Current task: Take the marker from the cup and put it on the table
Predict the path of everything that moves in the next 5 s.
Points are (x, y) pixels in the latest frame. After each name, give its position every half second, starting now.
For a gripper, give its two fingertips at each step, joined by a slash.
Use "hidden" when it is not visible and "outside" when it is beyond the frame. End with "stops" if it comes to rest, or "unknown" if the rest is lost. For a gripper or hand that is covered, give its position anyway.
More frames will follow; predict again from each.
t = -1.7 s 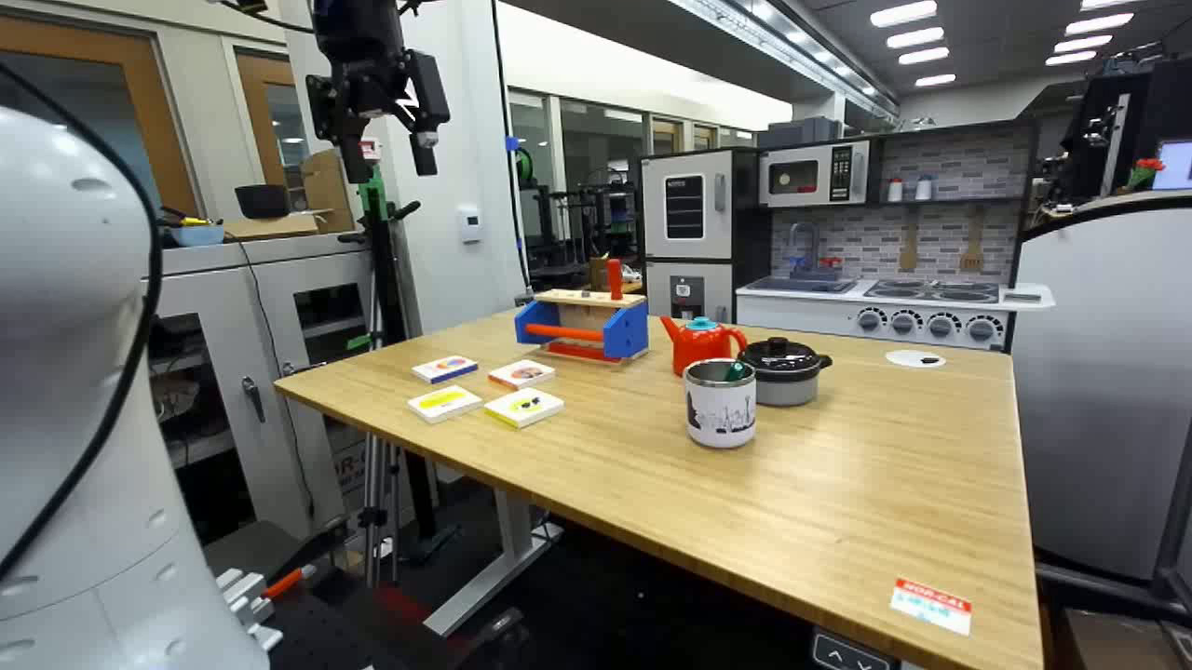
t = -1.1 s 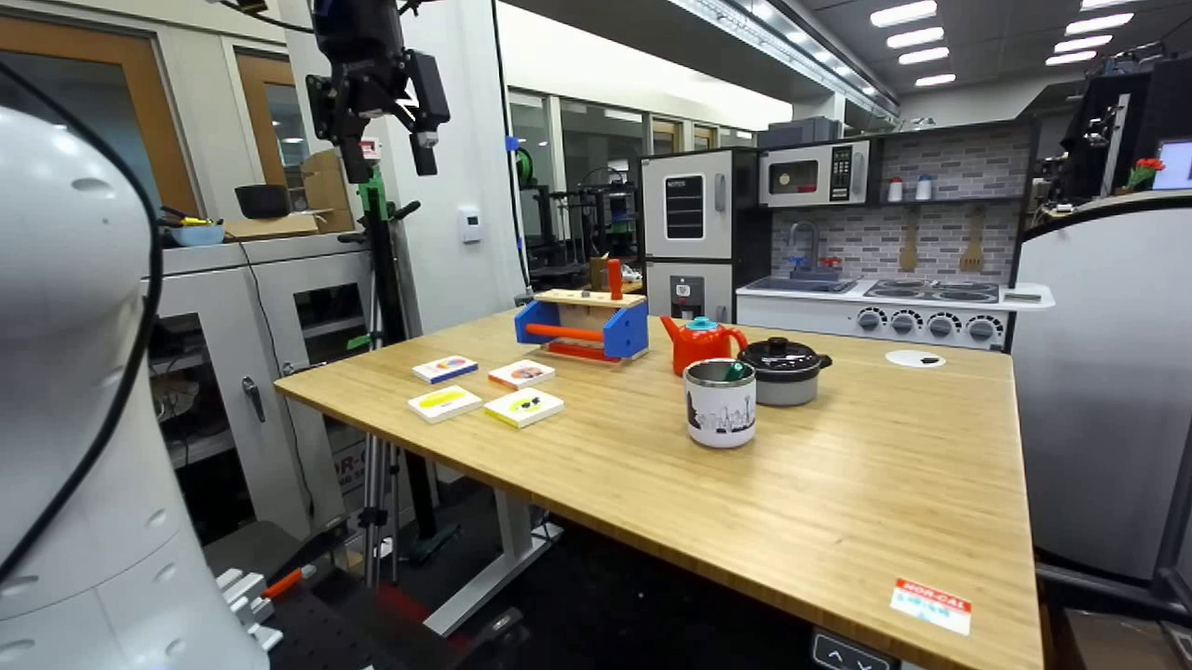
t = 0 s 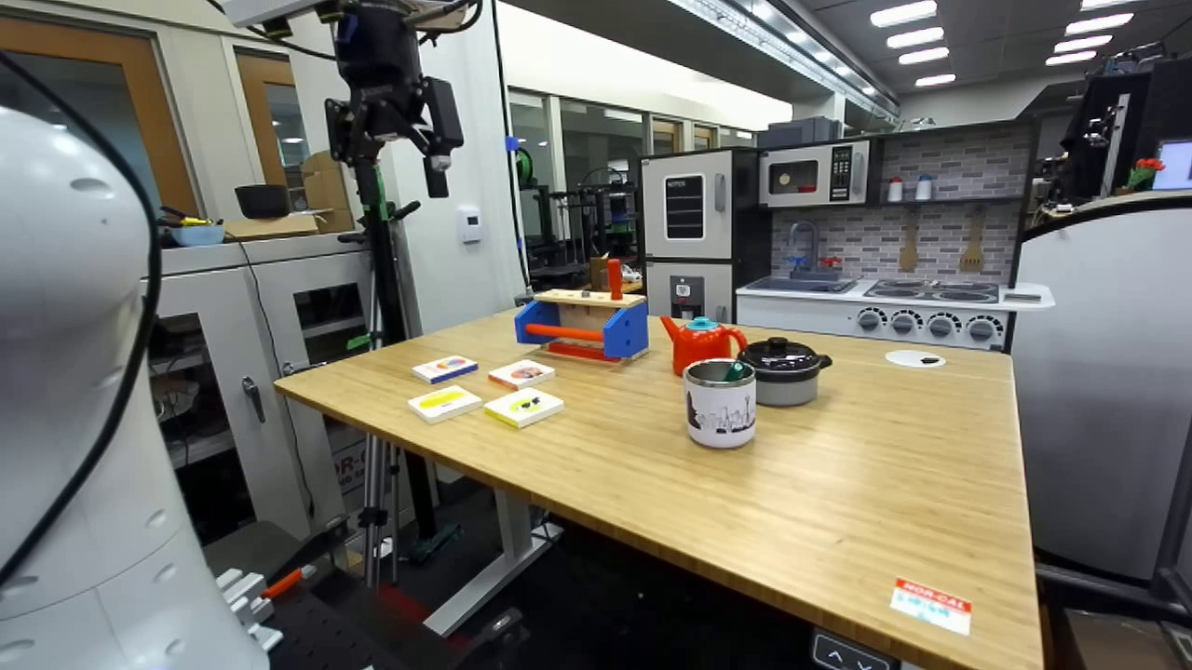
gripper: (440, 194)/(376, 201) (486, 212)/(424, 220) (516, 216)/(456, 224) (542, 214)/(482, 221) (542, 215)/(481, 221) (574, 247)/(514, 254) (607, 265)/(548, 271) (637, 272)/(578, 277) (669, 272)/(610, 276) stops

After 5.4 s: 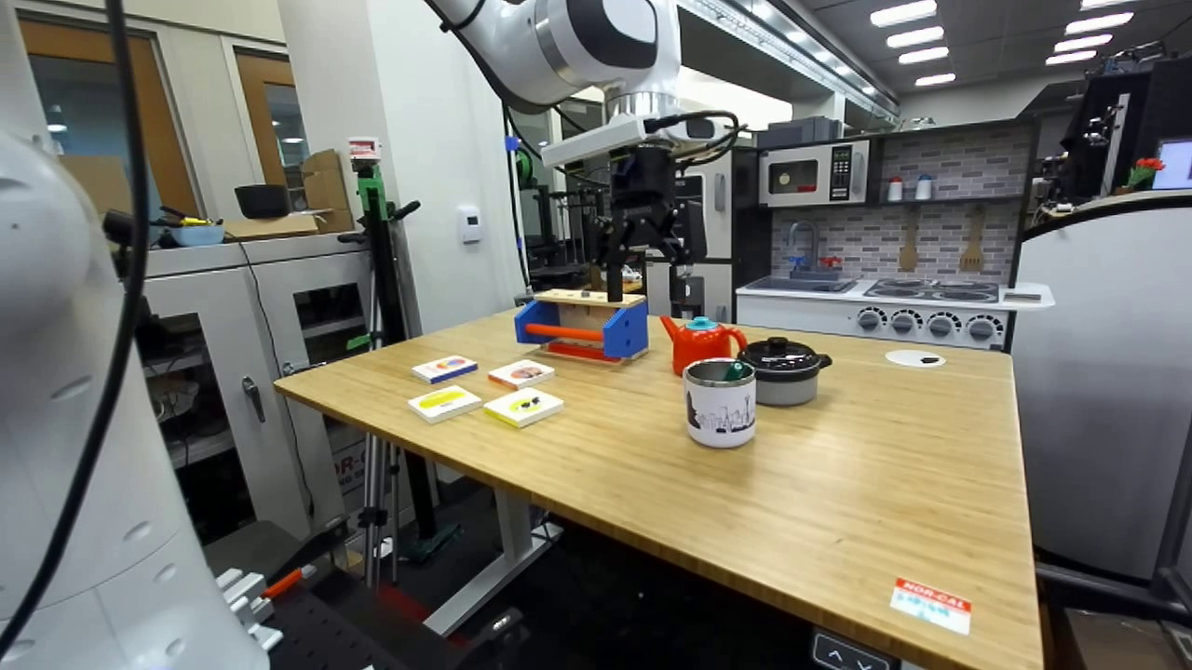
gripper: (677, 299)/(618, 301) (701, 314)/(642, 315) (710, 316)/(651, 317) (710, 317)/(651, 318) (730, 327)/(670, 327) (740, 342)/(680, 340) (753, 355)/(694, 352) (765, 364)/(706, 359) (766, 371)/(707, 365) stops

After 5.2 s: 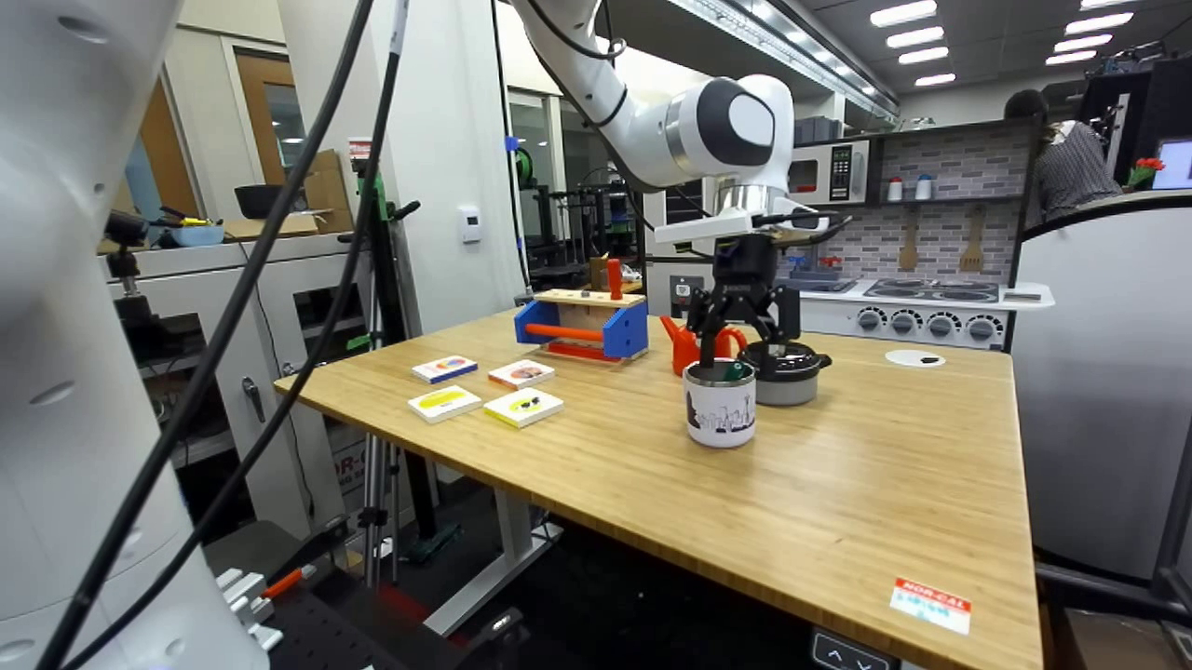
green marker: (721, 398) (721, 398) (721, 398) (721, 398) (721, 398) (722, 398) (724, 397) (725, 392) (726, 381) (711, 364) (708, 349)
gripper: (766, 376)/(709, 368) (765, 378)/(708, 370) (763, 381)/(706, 373) (763, 381)/(705, 373) (761, 382)/(707, 374) (743, 385)/(718, 381) (736, 377)/(723, 376) (736, 376)/(724, 375) (734, 355)/(721, 353) (714, 338)/(700, 338) (711, 322)/(697, 322)

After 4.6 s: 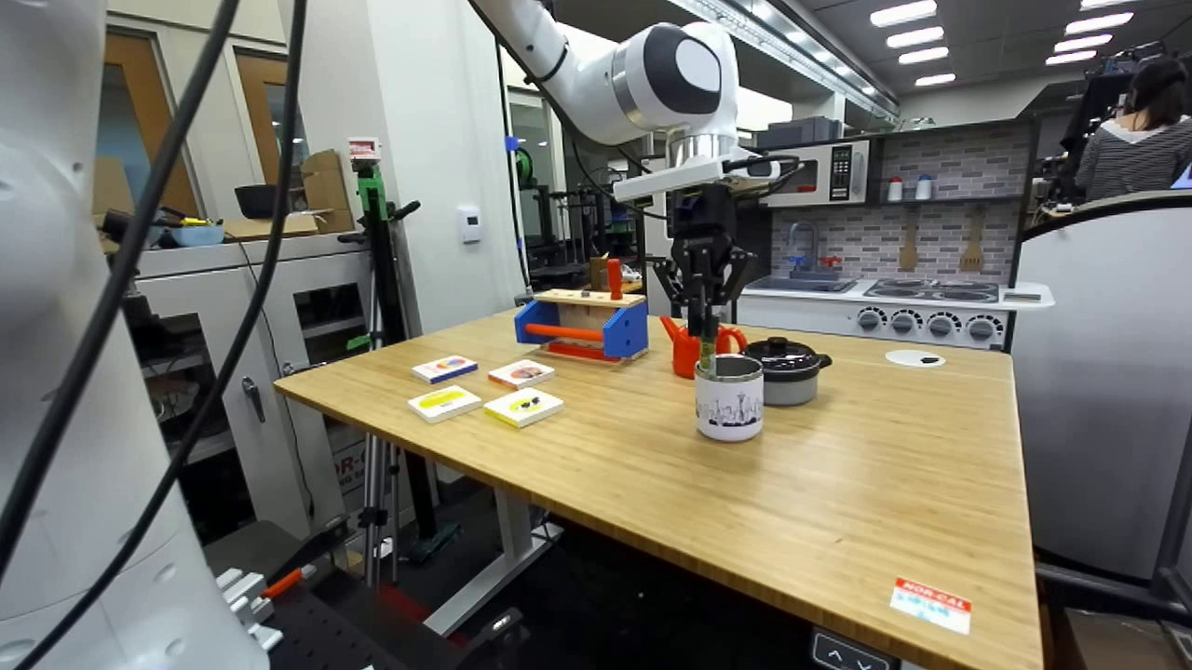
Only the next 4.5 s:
green marker: (708, 361) (708, 345) (714, 331) (708, 328) (677, 372) (665, 408) (660, 424) stops
gripper: (712, 336)/(698, 336) (712, 318)/(698, 319) (718, 304)/(704, 305) (713, 293)/(700, 294) (665, 315)/(652, 316) (644, 319)/(633, 321) (652, 317)/(621, 322) stops

